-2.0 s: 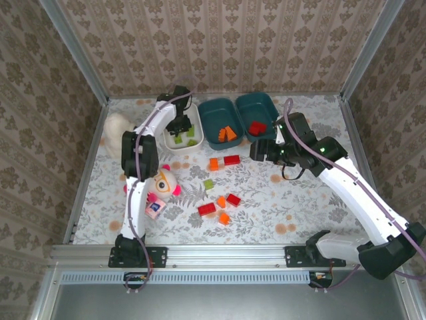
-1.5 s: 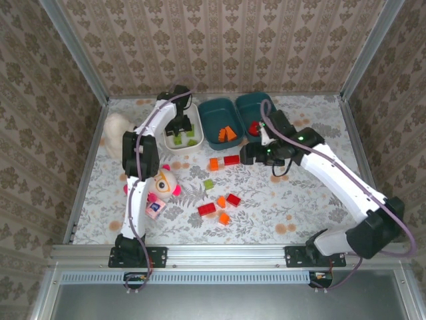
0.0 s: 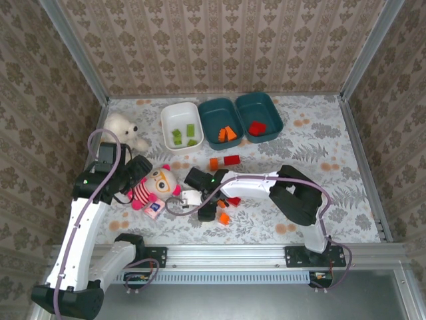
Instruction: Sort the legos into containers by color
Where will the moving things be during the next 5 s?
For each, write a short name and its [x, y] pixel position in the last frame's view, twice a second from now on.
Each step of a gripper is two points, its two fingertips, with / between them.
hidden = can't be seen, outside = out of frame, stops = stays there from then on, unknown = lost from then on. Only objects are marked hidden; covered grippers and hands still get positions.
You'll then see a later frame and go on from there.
long red lego brick: hidden hidden hidden [254, 109] [253, 121] stops
robot's left gripper: [133, 179]/[146, 166] [141, 174]/[155, 163] [185, 165]/[201, 161] [191, 160]/[206, 156] [189, 160]/[204, 156] [189, 160]/[204, 156] [187, 159]/[203, 157] [193, 169]/[208, 169] [198, 185]/[214, 183] [203, 185]/[210, 183] [181, 134]/[187, 132]
robot's right gripper: [203, 216]/[203, 199] [202, 192]/[204, 185] [248, 107]/[255, 106] [251, 100]/[258, 100] [248, 116]/[256, 116] [245, 113]/[259, 114] [250, 80]/[268, 81] [248, 166]/[265, 162] [252, 184]/[270, 180] [252, 185]/[269, 181] [240, 178]/[257, 173]

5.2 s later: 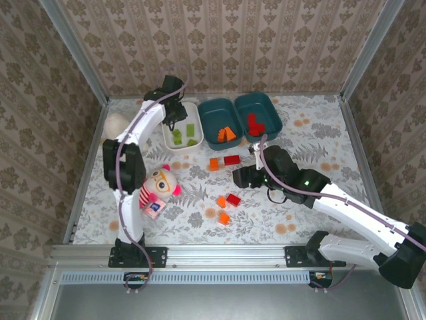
small orange lego brick: [221, 201] [221, 201] [221, 201] [221, 201] [221, 201] hidden hidden hidden hidden hidden [216, 130]
robot's left gripper: [173, 120]/[179, 118] [175, 124]/[181, 122] [173, 128]/[185, 123] [160, 114]/[174, 107] [141, 158]/[156, 148] [135, 157]/[150, 146] [137, 157]/[152, 147] [156, 173]/[171, 165] [171, 175]/[186, 170] stops
robot's right gripper: [235, 173]/[252, 168] [234, 170]/[251, 165] [227, 170]/[244, 163] [213, 198]/[225, 186] [214, 204]/[224, 190] [217, 206]/[226, 195] [219, 203]/[224, 197] [223, 154]/[230, 151] [217, 120]/[224, 119] [211, 124]/[218, 122] [208, 121]/[221, 119]

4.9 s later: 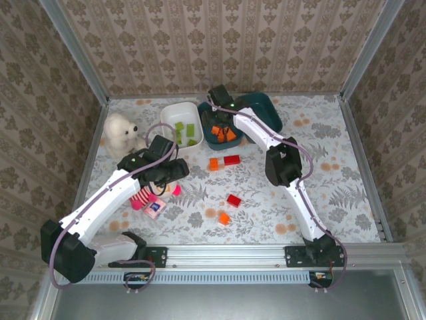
robot's left gripper: [168, 177]/[183, 171] [171, 173]/[186, 168] [181, 175]/[196, 172] [204, 182]/[219, 182] [213, 178]/[227, 178] [188, 187]/[202, 182] [181, 186]/[195, 180] [182, 185]/[196, 180] [191, 175]/[204, 171] [196, 168]/[210, 166] [197, 169]/[211, 166]
robot's right gripper: [208, 120]/[220, 118] [216, 112]/[230, 110] [242, 158]/[257, 154] [256, 178]/[271, 176] [259, 180]/[274, 177] [235, 201]/[248, 192] [232, 205]/[241, 197] [231, 202]/[237, 197] [252, 126]/[259, 125] [258, 116]/[264, 117] [258, 119]/[265, 119]

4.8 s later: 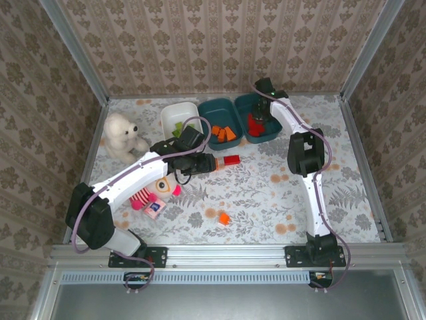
small orange lego brick: [224, 218] [224, 218] hidden hidden hidden hidden hidden hidden hidden [220, 120] [220, 120]
robot's left gripper: [197, 169]/[211, 166] [198, 170]/[212, 169] [210, 196]/[226, 205] [214, 216]/[231, 226] [219, 219]/[231, 225] [219, 211]/[226, 214] [211, 133]/[218, 133] [216, 114]/[221, 112] [215, 121]/[224, 118] [210, 115]/[223, 110] [182, 149]/[195, 141]
robot's right gripper: [258, 117]/[264, 118] [255, 120]/[267, 121] [249, 107]/[265, 108] [270, 166]/[284, 168] [271, 178]/[284, 181] [270, 178]/[284, 181] [262, 164]/[277, 165] [256, 159]/[272, 159] [259, 156]/[275, 158] [243, 161]/[263, 160] [223, 161]/[245, 158]

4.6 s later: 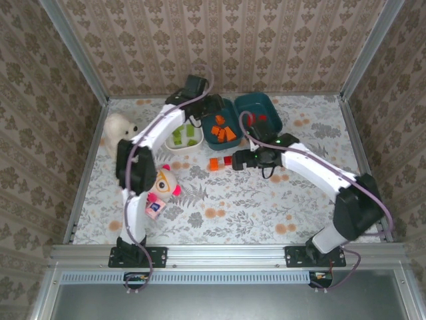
long red lego brick: [232, 160] [232, 160] [232, 160] hidden hidden hidden hidden hidden [262, 108] stops
robot's left gripper: [206, 112]/[219, 106] [178, 159]/[191, 151] [171, 164]/[184, 156] [174, 166]/[187, 158] [183, 164]/[197, 158] [191, 160]/[206, 156] [190, 160]/[205, 157] [190, 160]/[205, 157] [190, 161]/[205, 157] [192, 166]/[210, 163] [205, 169]/[222, 168]
robot's right gripper: [237, 164]/[260, 161] [222, 161]/[244, 157] [223, 160]/[242, 157] [226, 161]/[239, 159] [237, 139]/[251, 138] [245, 97]/[258, 101] [252, 100]/[263, 105] [257, 105]/[268, 111] [255, 105]/[269, 113] [253, 90]/[268, 98] [248, 137]/[264, 141]

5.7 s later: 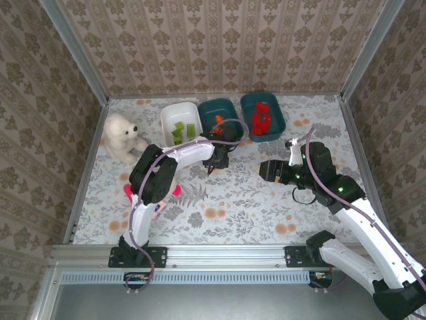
robot's left gripper: [211, 164]/[217, 164] [216, 137]/[222, 137] [221, 112]/[226, 111] [227, 116]/[231, 114] [226, 120]/[232, 117] [224, 120]/[232, 115] [200, 127]/[214, 121] [141, 181]/[166, 172] [104, 189]/[128, 178] [121, 157]/[144, 153] [125, 155]/[148, 153]
robot's right gripper: [260, 167]/[276, 168] [259, 167]/[275, 168] [256, 164]/[272, 165] [259, 162]/[275, 163] [259, 161]/[276, 163] [259, 161]/[276, 163] [264, 154]/[283, 154] [273, 154]/[298, 157] [295, 157]/[320, 160] [289, 147]/[312, 149] [289, 149]/[312, 151]

